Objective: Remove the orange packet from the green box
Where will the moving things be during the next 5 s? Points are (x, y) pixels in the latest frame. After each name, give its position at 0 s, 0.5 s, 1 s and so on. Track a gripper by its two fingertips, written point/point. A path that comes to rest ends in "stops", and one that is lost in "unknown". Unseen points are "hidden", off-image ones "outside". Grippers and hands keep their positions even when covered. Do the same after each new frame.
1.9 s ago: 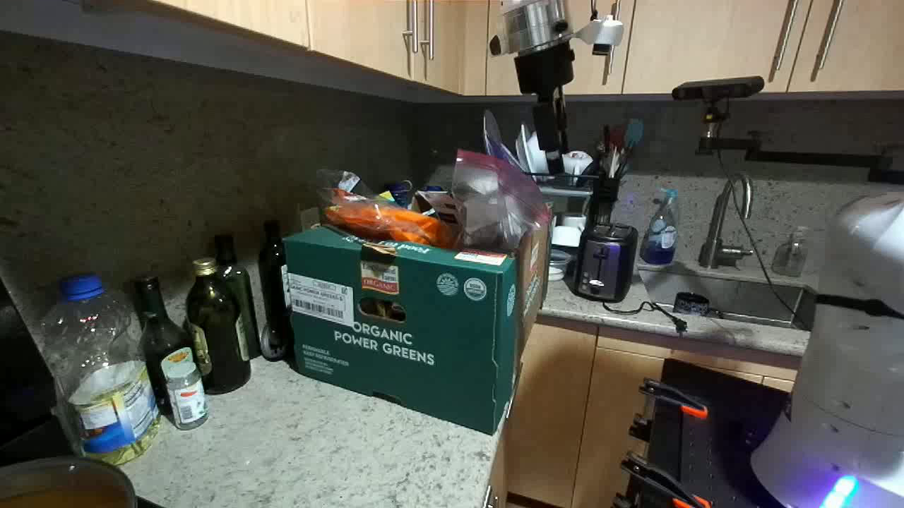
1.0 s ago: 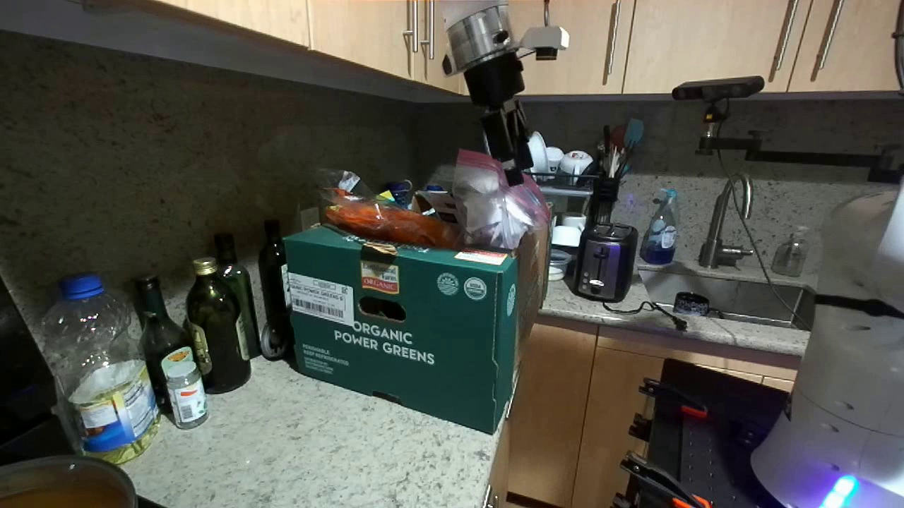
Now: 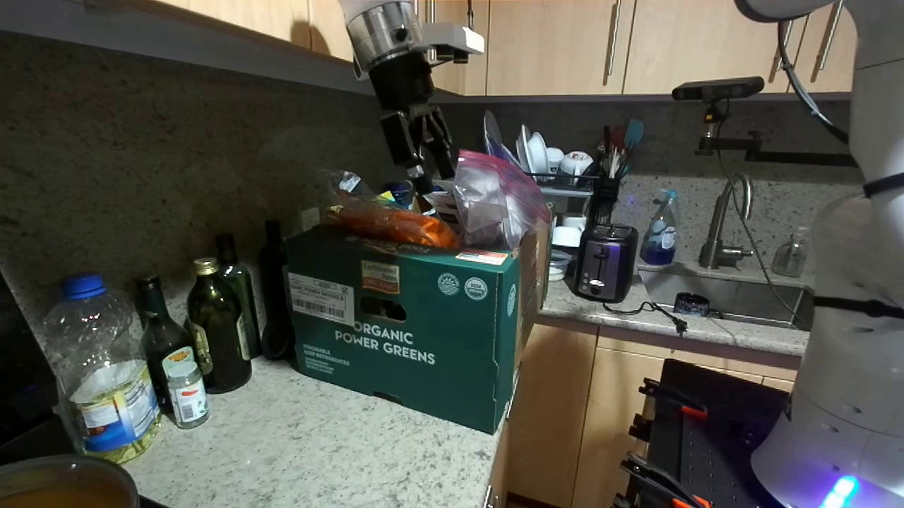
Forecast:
orange and white packet: (393, 254) (393, 254) (393, 254) (393, 254) (393, 254) (393, 254) (393, 254) (393, 253) (398, 241) (403, 221) (404, 202)
gripper: (446, 180)/(426, 193) (437, 180)/(416, 193) (429, 174)/(404, 187) (419, 201)/(391, 217) (406, 200)/(370, 221) (408, 210)/(370, 235) (409, 205)/(368, 227) (406, 215)/(382, 228) (401, 212)/(397, 214) (416, 180)/(415, 180) (430, 159)/(428, 159)

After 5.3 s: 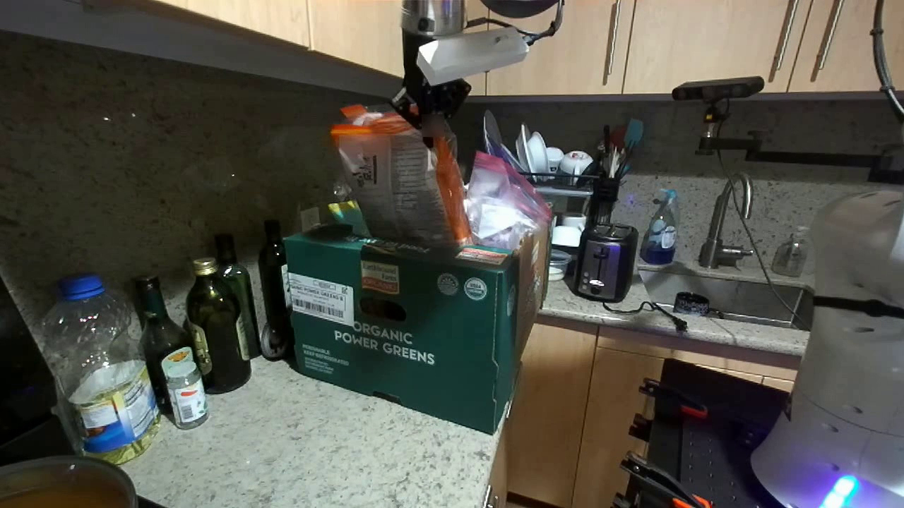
orange and white packet: (404, 189) (391, 171) (385, 155) (381, 141) (378, 135) (364, 131) (311, 168) (308, 200) (311, 271) (299, 338) (266, 355)
gripper: (429, 144)/(428, 144) (419, 124)/(418, 125) (413, 99)/(412, 99) (411, 66)/(410, 67) (398, 62)/(397, 62) (371, 55)/(369, 56) (340, 48)/(338, 49) (326, 95)/(325, 95) (324, 172)/(322, 173) (318, 238)/(316, 239) (291, 264)/(289, 264)

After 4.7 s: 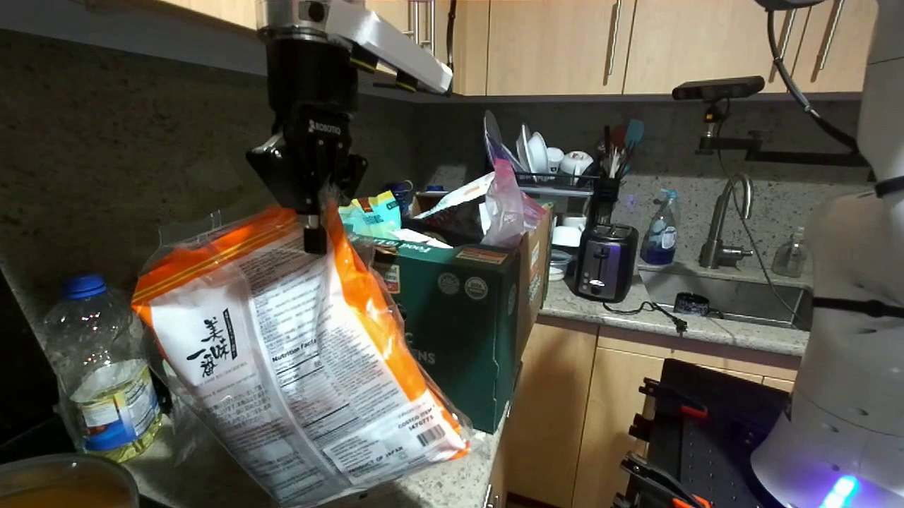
orange and white packet: (294, 356) (253, 354) (252, 363) (255, 373) (257, 373) (259, 369) (267, 350) (278, 335) (288, 313) (294, 317) (298, 324)
gripper: (317, 250)/(315, 251) (287, 276)/(285, 276) (292, 309)/(290, 309) (290, 309)/(289, 310) (294, 319)/(292, 320) (304, 313)/(302, 314) (309, 287)/(307, 288) (314, 271)/(312, 271) (321, 245)/(320, 246) (327, 247)/(326, 248) (334, 265)/(333, 266)

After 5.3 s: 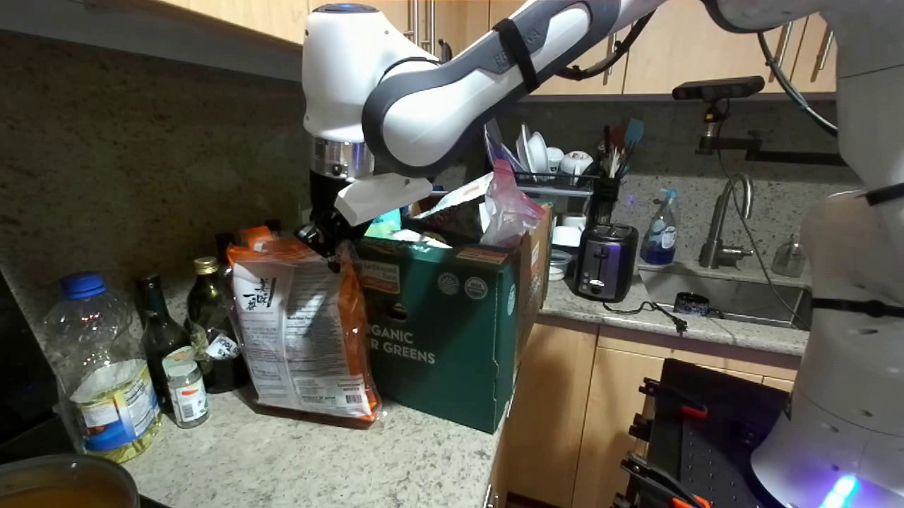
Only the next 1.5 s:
gripper: (337, 267)/(335, 268) (348, 255)/(326, 264) (365, 227)/(323, 240) (387, 220)/(336, 235)

